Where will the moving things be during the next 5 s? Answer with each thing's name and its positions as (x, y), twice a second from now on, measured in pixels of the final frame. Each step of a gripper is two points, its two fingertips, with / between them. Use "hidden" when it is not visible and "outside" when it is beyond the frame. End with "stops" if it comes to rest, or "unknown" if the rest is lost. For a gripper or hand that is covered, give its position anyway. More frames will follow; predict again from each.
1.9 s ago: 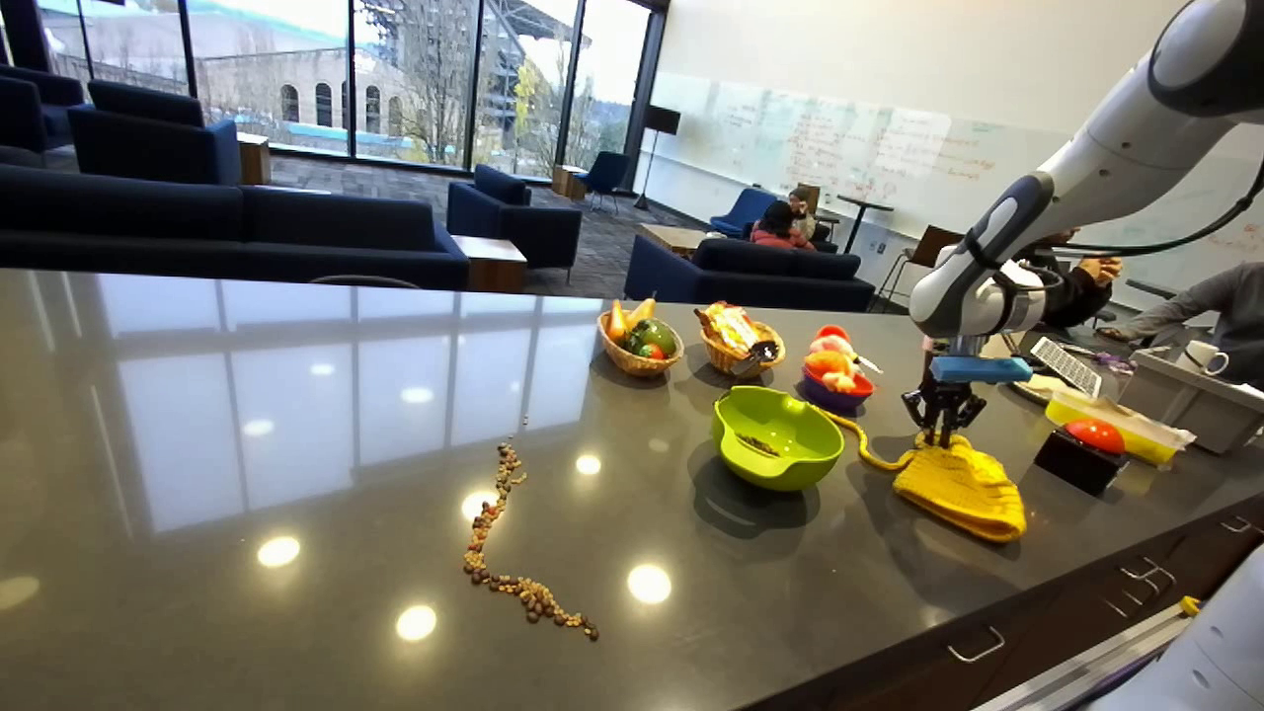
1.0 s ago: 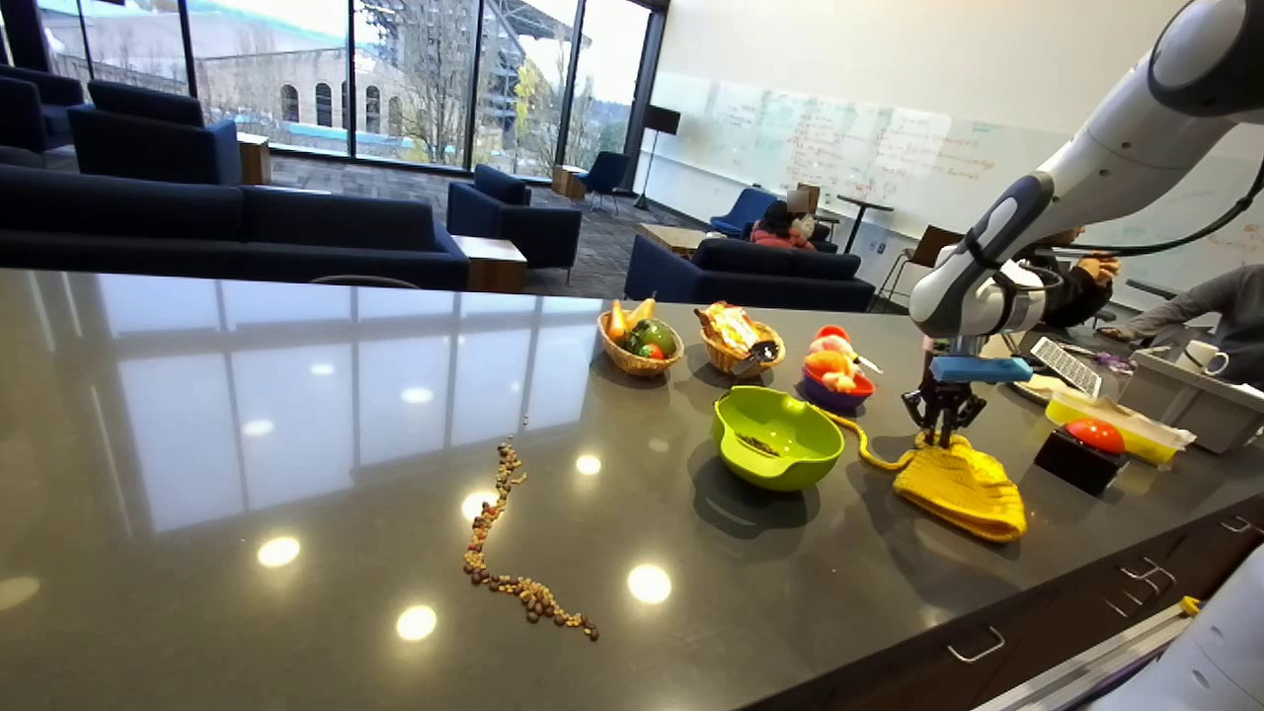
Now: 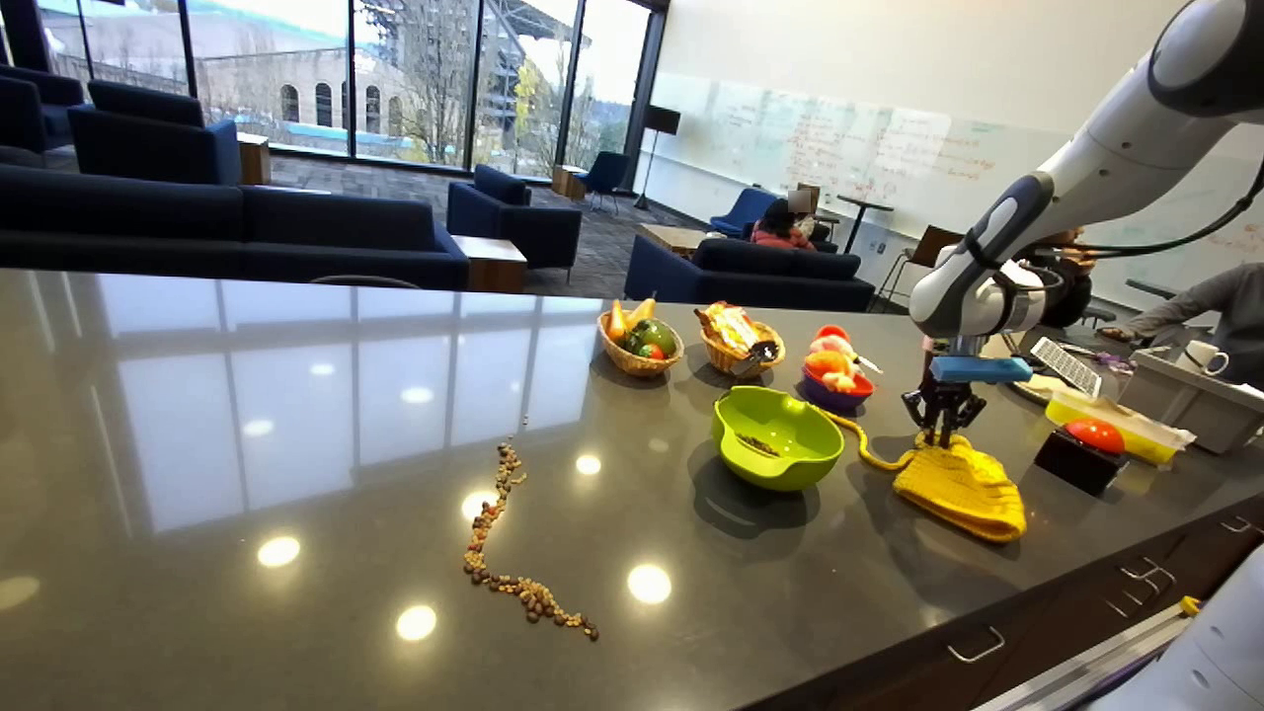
gripper: (943, 448)/(929, 448) (943, 448)/(929, 448) (943, 448)/(929, 448) (935, 448)/(935, 448) (951, 449)/(951, 449) (959, 448)/(958, 448) (953, 448)/(952, 448) (944, 435)/(944, 435) (928, 426)/(927, 426) (936, 423)/(918, 428) (966, 410)/(931, 426)

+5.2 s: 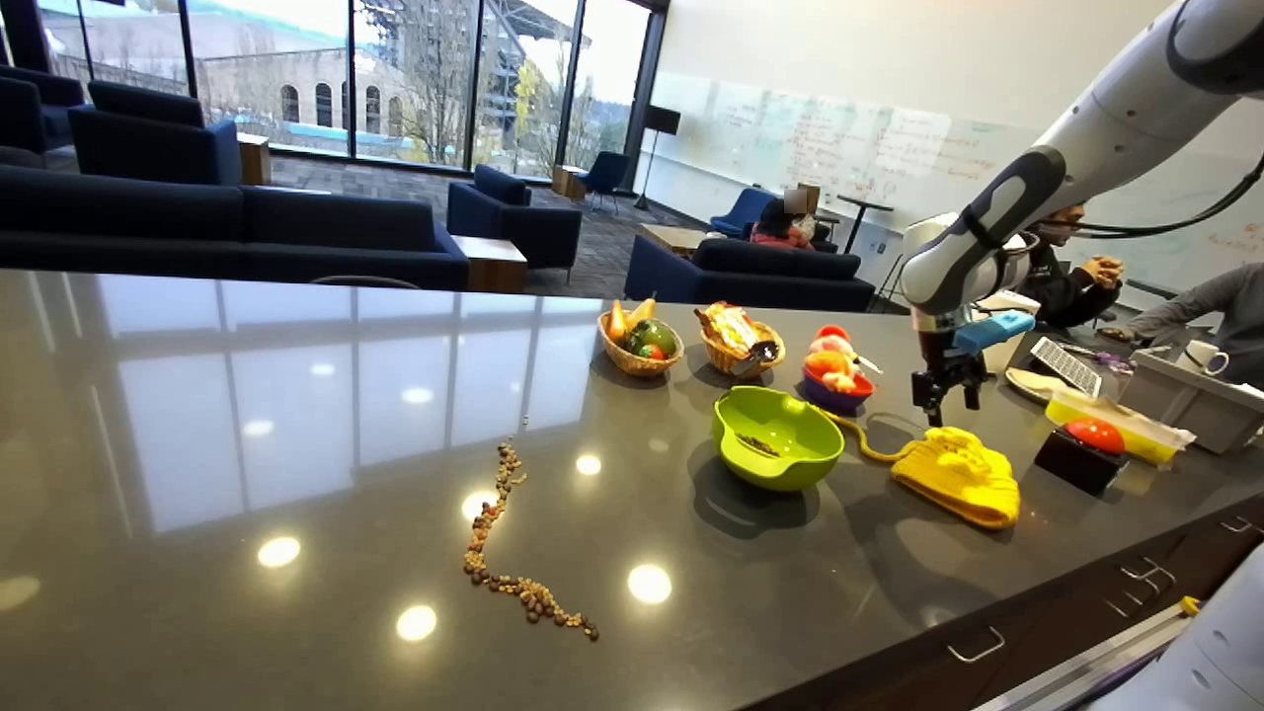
gripper: (971, 411)/(937, 427) (963, 417)/(935, 434) (950, 419)/(924, 437) (955, 430)/(929, 447) (974, 439)/(945, 455) stops

